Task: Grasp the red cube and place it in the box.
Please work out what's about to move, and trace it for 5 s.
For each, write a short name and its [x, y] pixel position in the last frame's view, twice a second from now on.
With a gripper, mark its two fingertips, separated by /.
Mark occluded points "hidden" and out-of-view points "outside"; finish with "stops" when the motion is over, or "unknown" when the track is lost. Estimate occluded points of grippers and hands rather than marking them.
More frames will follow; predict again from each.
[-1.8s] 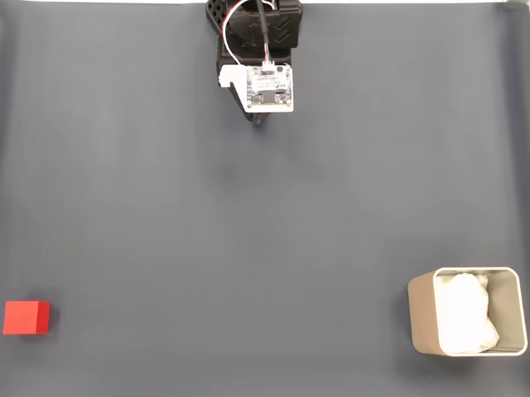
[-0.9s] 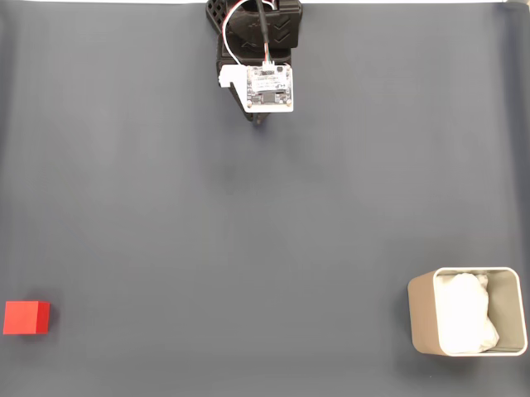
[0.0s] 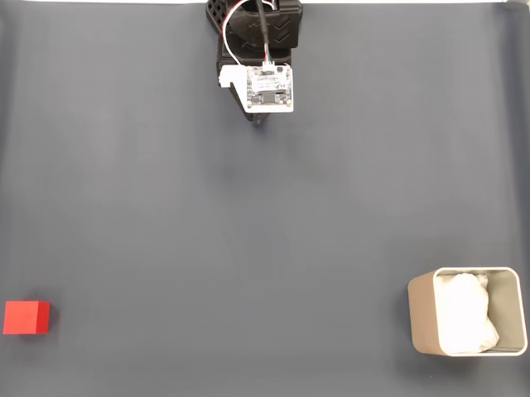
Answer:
black robot gripper: [252, 120]/[258, 122] [252, 142]/[260, 144] [253, 157]/[263, 158] [235, 174]/[246, 175] [173, 194]/[183, 198] [98, 215]/[109, 225] [53, 244]/[75, 267] [7, 274]/[41, 309] [3, 285]/[44, 327] [1, 293]/[49, 339] [0, 298]/[55, 348]

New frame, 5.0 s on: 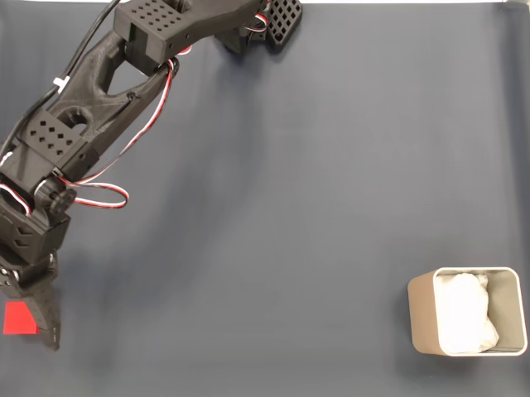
red cube: [26, 318] [26, 318] [27, 318] [28, 319] [29, 319] [32, 322] [36, 326] [41, 328] stops
black robot gripper: [0, 298]/[55, 348] [1, 300]/[60, 352] [3, 302]/[68, 355] [6, 304]/[77, 357] [8, 306]/[85, 359] [11, 309]/[89, 360] [17, 313]/[95, 362] [21, 316]/[91, 359] [24, 317]/[82, 353] [26, 318]/[71, 344] [29, 317]/[66, 338]

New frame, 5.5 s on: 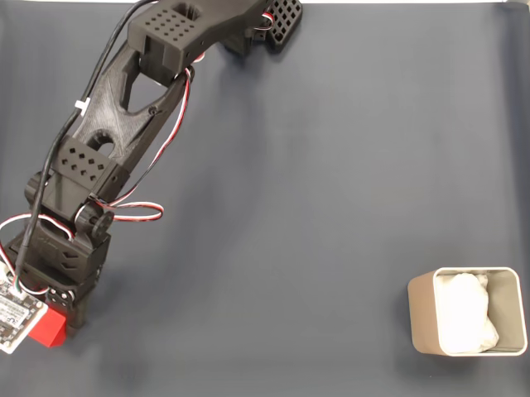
red cube: [47, 325] [74, 318] [141, 328] [216, 332] [307, 325] [384, 312] [434, 304] [485, 297] [503, 297] [499, 302] [494, 307]
black robot gripper: [31, 315]/[70, 336] [56, 312]/[97, 329] [122, 324]/[166, 337] [195, 331]/[241, 337] [281, 326]/[330, 320] [358, 318]/[405, 301] [409, 313]/[453, 291] [461, 309]/[501, 280] [478, 310]/[518, 280] [473, 315]/[513, 285] [468, 320]/[509, 290]

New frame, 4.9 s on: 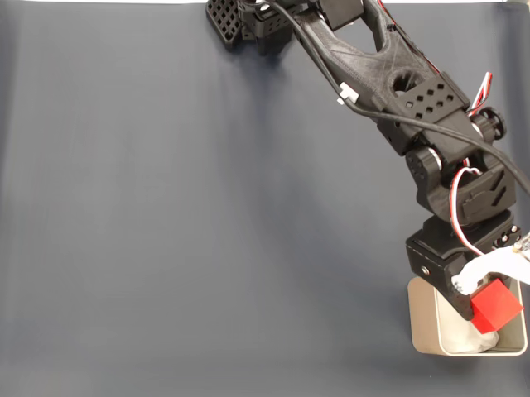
red cube: [495, 306] [492, 308] [476, 310] [454, 311] stops
black robot gripper: [470, 319]/[510, 289] [466, 322]/[507, 292] [469, 325]/[515, 286] [475, 329]/[528, 278] [475, 329]/[527, 280] [475, 329]/[526, 280] [474, 329]/[516, 290] [451, 329]/[463, 324] [348, 311]/[360, 309] [257, 257]/[268, 257] [248, 200]/[259, 202]

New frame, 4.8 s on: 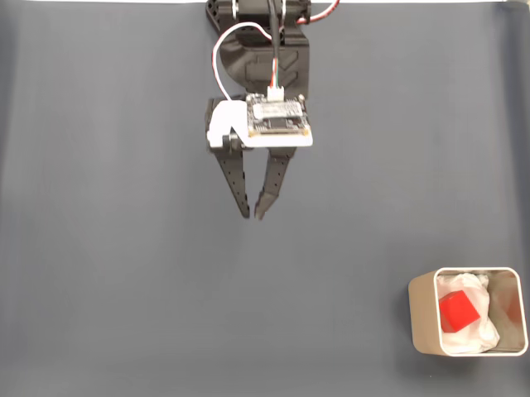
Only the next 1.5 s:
black robot gripper: [247, 218]/[258, 218] [250, 182]/[260, 183] [250, 153]/[259, 154] [251, 118]/[258, 121]

